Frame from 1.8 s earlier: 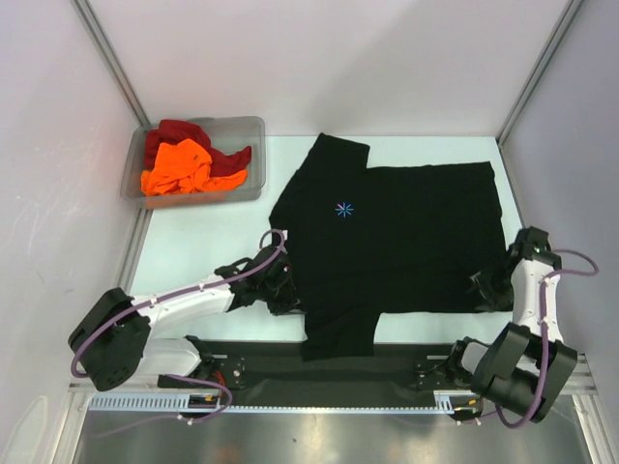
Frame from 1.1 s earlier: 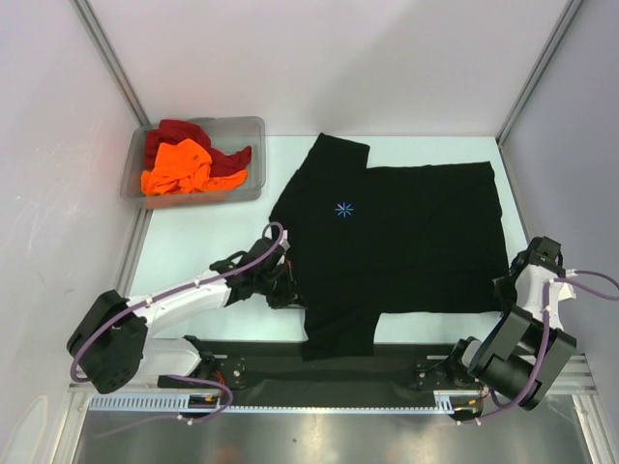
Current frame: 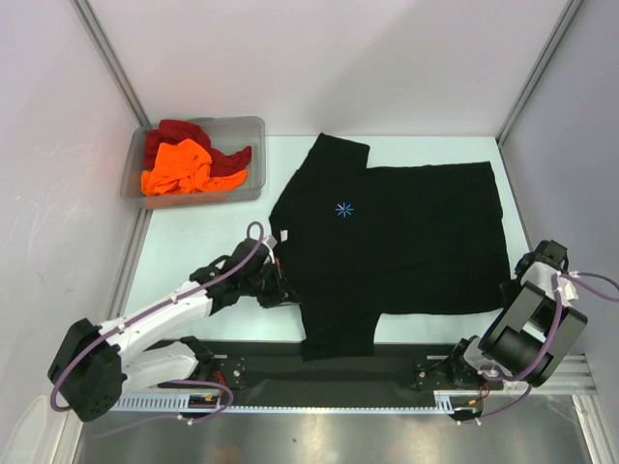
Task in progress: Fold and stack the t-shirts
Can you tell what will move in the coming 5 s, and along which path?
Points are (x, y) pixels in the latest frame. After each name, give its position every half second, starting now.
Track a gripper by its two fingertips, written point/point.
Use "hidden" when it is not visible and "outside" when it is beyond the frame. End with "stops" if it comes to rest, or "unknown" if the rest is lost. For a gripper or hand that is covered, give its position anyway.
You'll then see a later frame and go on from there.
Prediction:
black t-shirt with blue star: (383, 240) (382, 235) (381, 231) (381, 221) (381, 218) stops
robot's left gripper: (298, 300)/(298, 300) (293, 301)/(293, 301) (299, 285)/(299, 285) (301, 243)/(301, 243) (300, 231)/(300, 231) (302, 228)/(302, 228) (302, 225)/(302, 225) (301, 227)/(301, 227) (264, 223)/(284, 216) (274, 274)/(291, 262) (281, 267)/(283, 265)
robot's right gripper: (505, 307)/(505, 307) (508, 309)/(508, 309) (509, 291)/(509, 291) (510, 266)/(510, 266) (507, 250)/(507, 250) (503, 242)/(503, 242) (499, 239)/(499, 239) (498, 234)/(500, 235) (488, 207)/(513, 223) (472, 225)/(501, 246) (484, 231)/(512, 255)

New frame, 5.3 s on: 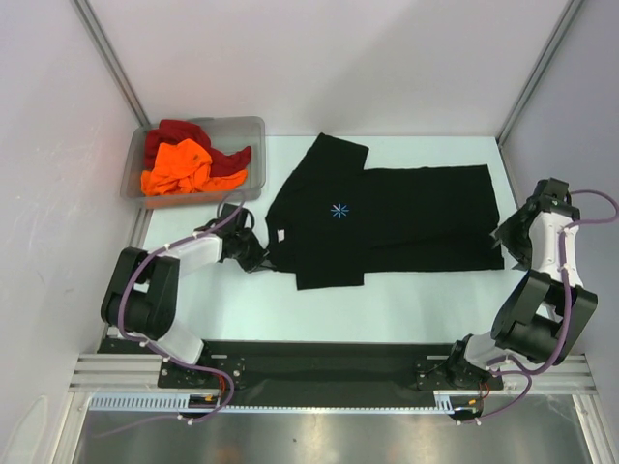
robot's left gripper: (271, 265)/(271, 265) (262, 265)/(262, 265) (263, 265)/(263, 265) (262, 267)/(262, 267) (244, 268)/(257, 261) (272, 278)/(286, 274) (278, 292)/(291, 288) (293, 285)/(293, 285) (285, 276)/(285, 276) (289, 269)/(289, 269) (292, 265)/(292, 265)
robot's right gripper: (495, 248)/(514, 266) (472, 257)/(498, 276) (487, 276)/(506, 286) (533, 265)/(547, 271) (484, 244)/(506, 260) (463, 238)/(483, 255) (466, 239)/(486, 256) (464, 241)/(483, 260) (463, 242)/(476, 261) (462, 242)/(468, 266) (476, 252)/(478, 265)

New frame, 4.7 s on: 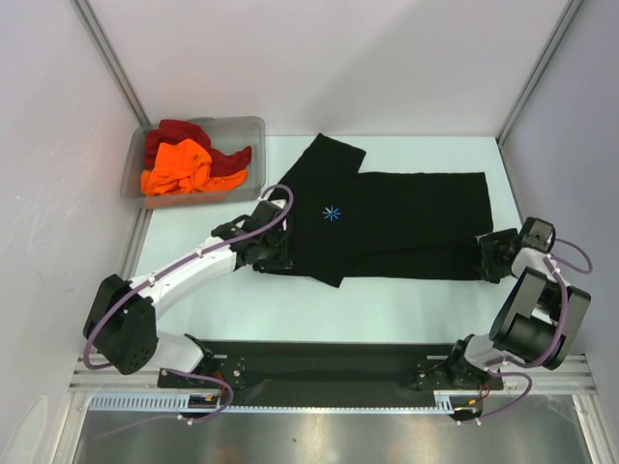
robot's right gripper: (469, 243)/(473, 265) (467, 263)/(467, 271) (467, 257)/(467, 260) (471, 252)/(471, 259) (474, 254)/(474, 262) (476, 246)/(477, 256) (475, 239)/(477, 257) (477, 254)/(477, 257) (478, 261)/(478, 261) (474, 267)/(474, 267) (466, 291)/(466, 291)

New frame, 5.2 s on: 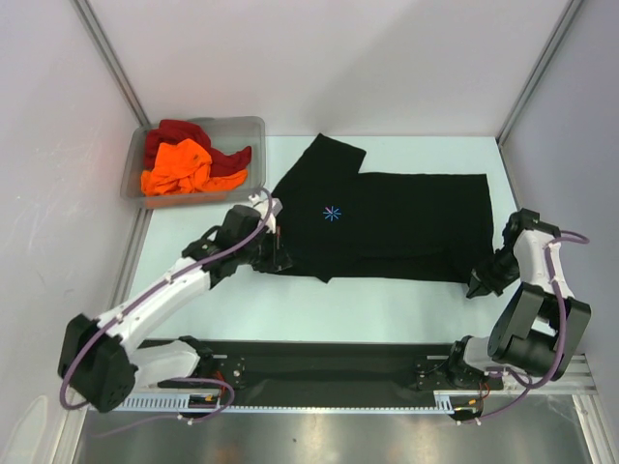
black t-shirt with blue star: (370, 219) (369, 225) (367, 232) (364, 239) (366, 246) (368, 253) (368, 253) (368, 253) (369, 253) (370, 251) (371, 242)
robot's left gripper: (290, 262)/(290, 262) (273, 285)/(273, 285) (256, 309)/(256, 309) (249, 335)/(249, 335) (242, 350)/(253, 337) (267, 278)/(287, 271) (287, 214)/(309, 218) (289, 176)/(309, 178) (282, 181)/(300, 181) (296, 175)/(296, 175) (301, 154)/(302, 154)
robot's right gripper: (471, 296)/(471, 296) (493, 302)/(493, 302) (495, 302)/(495, 302) (500, 303)/(500, 303) (495, 297)/(505, 309) (481, 237)/(506, 260) (459, 204)/(485, 217) (480, 196)/(501, 206) (478, 198)/(498, 207) (482, 193)/(484, 193) (483, 179)/(487, 181)

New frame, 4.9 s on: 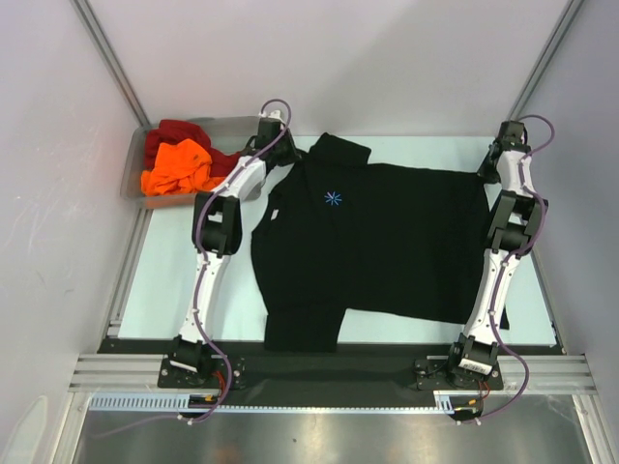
robot's left gripper: (301, 157)/(301, 157) (294, 155)/(310, 152) (281, 210)/(300, 212) (252, 278)/(269, 277) (249, 291)/(266, 288) (248, 288)/(267, 285) (246, 290)/(269, 286) (267, 301)/(284, 298) (278, 322)/(291, 318) (286, 289)/(300, 284) (264, 281)/(277, 278)
robot's right gripper: (484, 182)/(485, 182) (476, 173)/(501, 187) (481, 164)/(513, 181) (352, 313)/(381, 314) (314, 347)/(338, 349) (327, 348)/(342, 352) (331, 332)/(331, 332) (342, 305)/(342, 305) (344, 295)/(344, 295) (347, 295)/(348, 295) (360, 283)/(372, 289)

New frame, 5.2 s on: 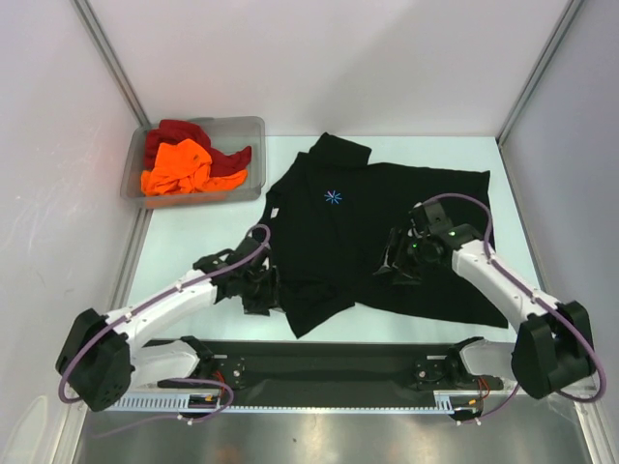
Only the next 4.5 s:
robot's left gripper: (269, 312)/(284, 309) (275, 325)/(290, 320) (278, 317)/(291, 312) (291, 311)/(291, 311) (281, 300)/(281, 300) (283, 305)/(283, 305) (284, 296)/(284, 296) (285, 297)/(285, 297) (284, 293)/(284, 293) (275, 302)/(275, 302)
robot's right gripper: (375, 272)/(393, 280) (395, 284)/(414, 293) (402, 291)/(421, 302) (415, 286)/(433, 300) (457, 292)/(465, 307) (493, 308)/(496, 325) (504, 310)/(505, 332) (501, 312)/(502, 331) (504, 319)/(504, 322) (504, 322)/(504, 322)

